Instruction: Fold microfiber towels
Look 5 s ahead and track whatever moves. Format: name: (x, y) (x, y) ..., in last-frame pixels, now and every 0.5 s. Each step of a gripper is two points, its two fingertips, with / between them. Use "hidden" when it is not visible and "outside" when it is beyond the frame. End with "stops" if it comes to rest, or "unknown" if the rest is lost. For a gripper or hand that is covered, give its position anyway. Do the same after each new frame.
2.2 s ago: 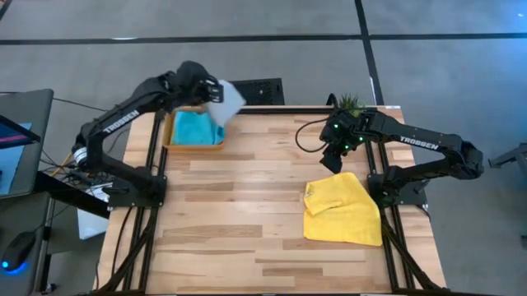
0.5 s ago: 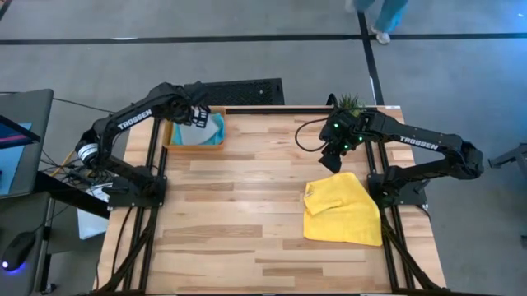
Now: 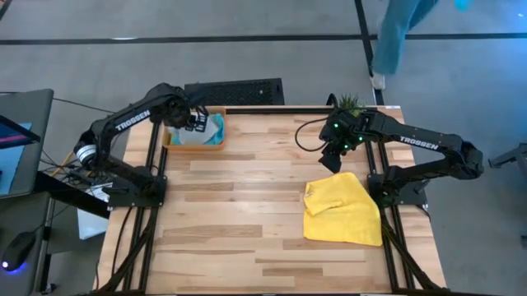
robot's left gripper: (179, 125)/(187, 127) (182, 145)/(190, 146) (176, 145)/(184, 145) (176, 137)/(183, 137) (176, 134)/(182, 135) (197, 133)/(197, 133) (199, 131)/(200, 131) (200, 132)/(205, 131) (193, 122)/(200, 123) (180, 123)/(185, 129) (180, 131)/(182, 138)

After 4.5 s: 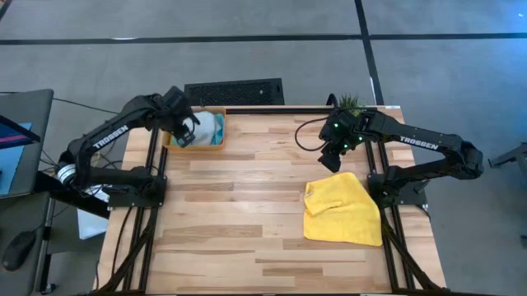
robot's left gripper: (180, 123)/(185, 129) (180, 131)/(182, 138) (187, 127)/(189, 135) (188, 126)/(189, 133) (180, 131)/(180, 131) (178, 137)/(178, 139) (175, 133)/(177, 139) (190, 129)/(194, 135) (214, 142)/(217, 147) (221, 158)/(223, 164) (220, 158)/(224, 164)
robot's right gripper: (318, 161)/(322, 152) (318, 161)/(322, 152) (319, 160)/(322, 151) (319, 160)/(322, 151) (319, 160)/(322, 151) (319, 159)/(323, 150) (319, 159)/(323, 150) (330, 162)/(332, 152) (337, 179)/(339, 168) (320, 183)/(316, 173) (310, 191)/(304, 182)

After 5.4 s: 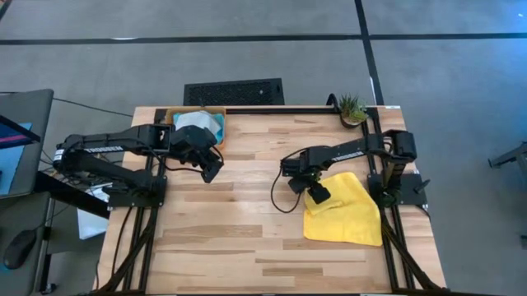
yellow towel: (341, 211) (335, 211) (307, 192) (284, 175) (280, 169) (276, 163) (275, 161) (280, 165) (289, 171) (287, 170) (295, 173)
robot's left gripper: (220, 158)/(224, 164) (220, 159)/(224, 164) (210, 161)/(214, 167) (216, 160)/(220, 166) (233, 163)/(236, 170) (234, 156)/(238, 163) (235, 156)/(239, 162) (255, 151)/(256, 158) (265, 150)/(265, 156) (262, 165)/(263, 170) (258, 165)/(262, 168)
robot's right gripper: (312, 191)/(306, 181) (299, 183)/(299, 182) (278, 159)/(278, 158) (267, 142)/(267, 141) (267, 131)/(267, 130) (271, 127)/(271, 127) (274, 127)/(274, 126) (285, 135)/(285, 134) (291, 140)/(291, 140) (297, 141)/(297, 141) (303, 144)/(302, 143)

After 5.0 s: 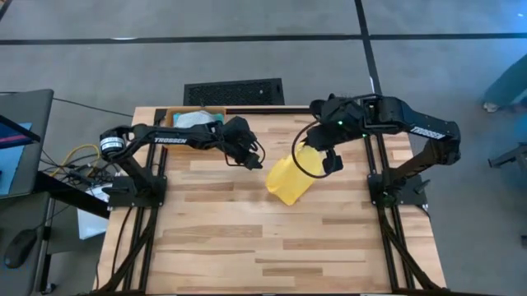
yellow towel: (295, 173) (294, 175) (294, 176) (292, 175) (290, 174) (286, 169) (275, 157) (268, 146) (274, 159) (283, 174) (285, 175)
robot's left gripper: (258, 165)/(262, 168) (263, 171)/(267, 173) (275, 176)/(278, 178) (275, 176)/(276, 177) (272, 166)/(272, 166) (257, 155)/(257, 155) (243, 142)/(243, 142) (236, 126)/(236, 126) (234, 154)/(234, 154) (234, 173)/(234, 173) (255, 173)/(256, 176)
robot's right gripper: (303, 144)/(302, 143) (302, 147)/(302, 146) (302, 147)/(302, 146) (302, 147)/(302, 146) (304, 147)/(304, 147) (308, 144)/(308, 143) (308, 139)/(308, 138) (305, 119)/(305, 119) (313, 147)/(313, 147) (313, 168)/(313, 168) (313, 170)/(313, 169)

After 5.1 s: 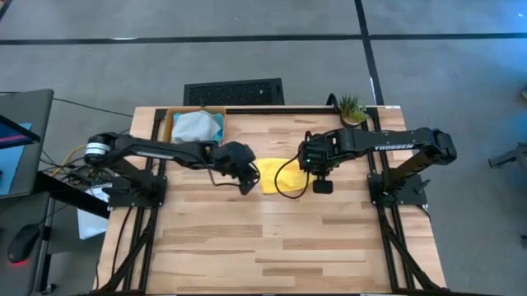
yellow towel: (285, 175) (285, 175) (285, 175) (285, 176) (286, 179) (286, 180) (287, 181) (289, 186) (290, 192) stops
robot's left gripper: (257, 172)/(259, 176) (266, 166)/(268, 170) (266, 162)/(269, 165) (267, 168)/(270, 171) (273, 169)/(273, 169) (270, 170)/(270, 170) (267, 188)/(267, 188) (264, 210)/(264, 210) (263, 215)/(263, 215) (263, 214)/(263, 214) (264, 211)/(264, 211)
robot's right gripper: (313, 170)/(313, 170) (312, 170)/(312, 170) (311, 170)/(311, 169) (311, 170)/(311, 169) (311, 170)/(311, 169) (312, 170)/(312, 170) (317, 172)/(316, 169) (323, 176)/(323, 167) (317, 197)/(314, 188) (319, 192)/(318, 185) (321, 193)/(319, 187)

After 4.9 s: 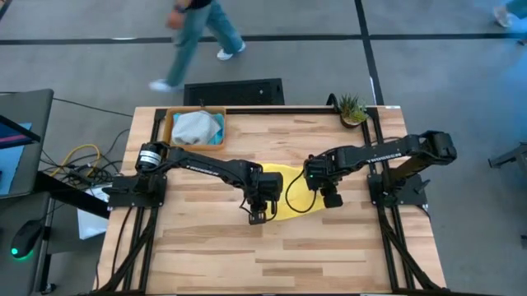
yellow towel: (291, 191) (291, 191) (292, 191) (292, 190) (292, 187) (293, 180) (293, 176) stops
robot's left gripper: (264, 211)/(264, 211) (264, 211)/(264, 211) (264, 211)/(264, 211) (264, 211)/(264, 211) (263, 196)/(263, 196) (259, 170)/(259, 170) (258, 162)/(258, 162) (258, 154)/(260, 158) (248, 176)/(250, 183) (220, 180)/(223, 187) (215, 180)/(219, 186)
robot's right gripper: (321, 193)/(320, 186) (321, 191)/(320, 185) (322, 189)/(321, 184) (325, 188)/(325, 188) (328, 180)/(328, 180) (328, 159)/(328, 159) (328, 156)/(329, 154) (326, 159)/(327, 152) (318, 195)/(315, 186) (279, 199)/(276, 190) (265, 195)/(263, 186)

